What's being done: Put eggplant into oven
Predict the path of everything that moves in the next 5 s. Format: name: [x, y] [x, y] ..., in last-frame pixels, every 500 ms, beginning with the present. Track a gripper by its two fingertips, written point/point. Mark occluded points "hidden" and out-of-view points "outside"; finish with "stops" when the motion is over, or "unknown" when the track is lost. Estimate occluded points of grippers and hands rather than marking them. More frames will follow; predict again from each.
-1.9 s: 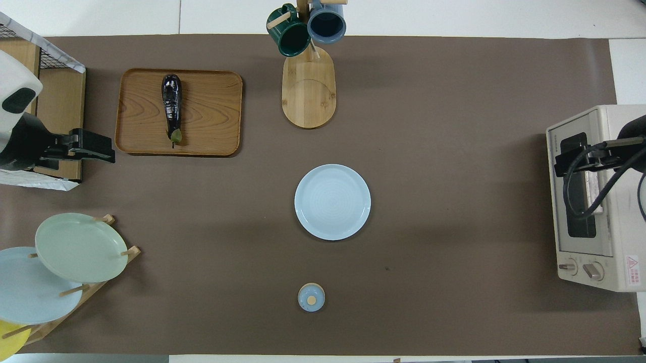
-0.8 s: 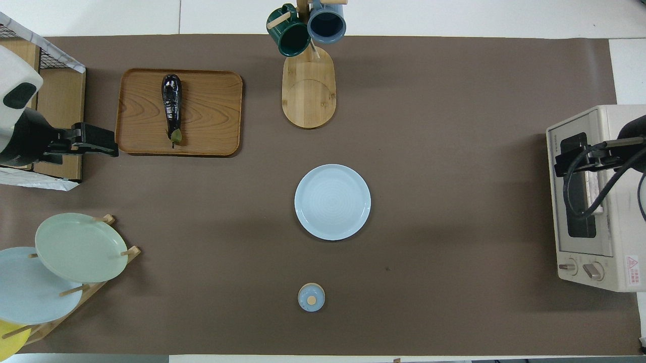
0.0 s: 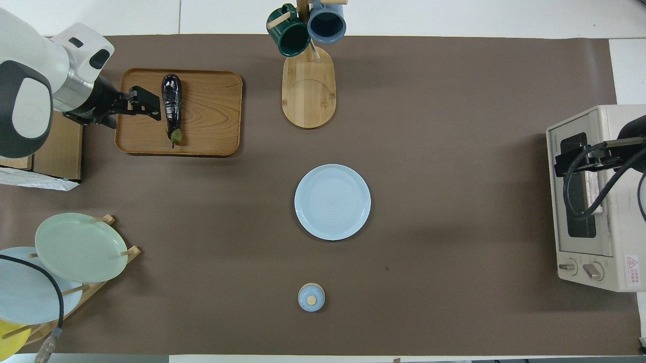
dark purple eggplant: [173, 109] [173, 109] [173, 109] [173, 109] [173, 109] [170, 104] [155, 109] [199, 151] [277, 190] [325, 212] [330, 211]
toaster oven door with glass window: [579, 185] [579, 185] [579, 185] [579, 185] [579, 185] [570, 185] [544, 186] [529, 188] [525, 189] stops
robot's left gripper: [156, 113]/[114, 121] [172, 105]/[135, 110] [185, 98]/[150, 101] [187, 103]/[153, 104] [187, 106]/[157, 106] [175, 101]/[161, 101] [165, 114]/[148, 116] [242, 165]/[224, 168] [321, 197]/[305, 200] [337, 209]/[322, 210] [337, 207]/[320, 209]
robot's right gripper: [616, 164]/[561, 170] [607, 164]/[565, 169] [585, 173]/[584, 173] [593, 177]/[593, 177] [593, 181]/[593, 181] [570, 181]/[570, 181] [517, 180]/[517, 180] [487, 183]/[487, 183] [464, 180]/[464, 180] [454, 164]/[437, 166] [459, 161]/[421, 167]

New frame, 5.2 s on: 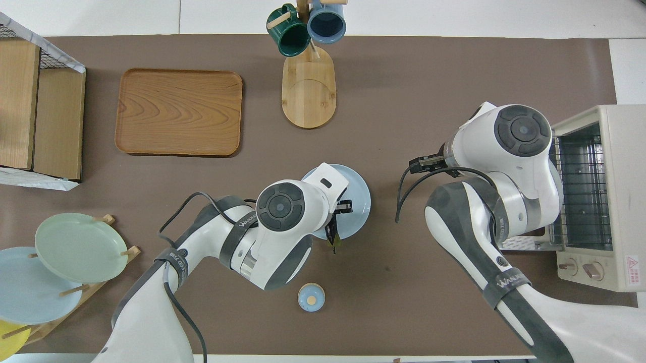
dark purple eggplant: [327, 208] [327, 208] [327, 208] [327, 208] [327, 208] [334, 204] [345, 199] hidden hidden hidden hidden
light blue plate: [332, 202] [332, 202] [332, 202] [332, 202] [332, 202] [337, 199] [344, 196] [473, 169] [576, 177] hidden [576, 194]
robot's left gripper: [334, 196]/[303, 201] [243, 152]/[203, 160] [138, 140]/[90, 145] [127, 150]/[77, 152] [121, 171]/[68, 172] stops
robot's right gripper: [459, 161]/[421, 167] [439, 159]/[400, 167] [329, 180]/[290, 187] [309, 193]/[281, 198] [310, 202]/[290, 206] [306, 207]/[298, 209] [320, 196]/[319, 197] [427, 166]/[426, 166] [514, 175]/[512, 176] [536, 191]/[535, 191] [545, 198]/[544, 198]

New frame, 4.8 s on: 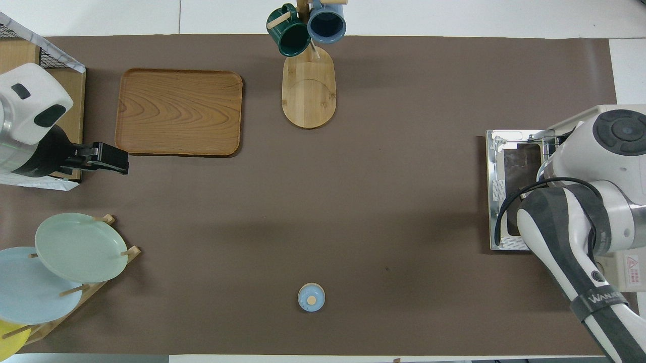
toaster oven door with glass window: [523, 190] [523, 190] [523, 190] [523, 190] [523, 190] [529, 189] [551, 186] [571, 185] [579, 185] stops
robot's right gripper: [542, 197]/[541, 197] [550, 192]/[540, 195] [518, 182]/[506, 185] [476, 185]/[476, 185] [482, 188]/[482, 188] [485, 188]/[485, 188] [515, 179]/[514, 179] [584, 175]/[584, 176] [598, 170]/[589, 173] [613, 158]/[571, 166] [597, 158]/[541, 167]

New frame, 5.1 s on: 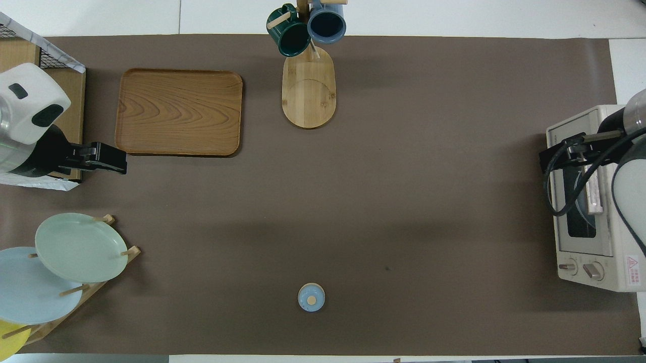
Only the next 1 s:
robot's right gripper: [600, 158]/[545, 166] [607, 157]/[552, 164] [621, 157]/[566, 161]

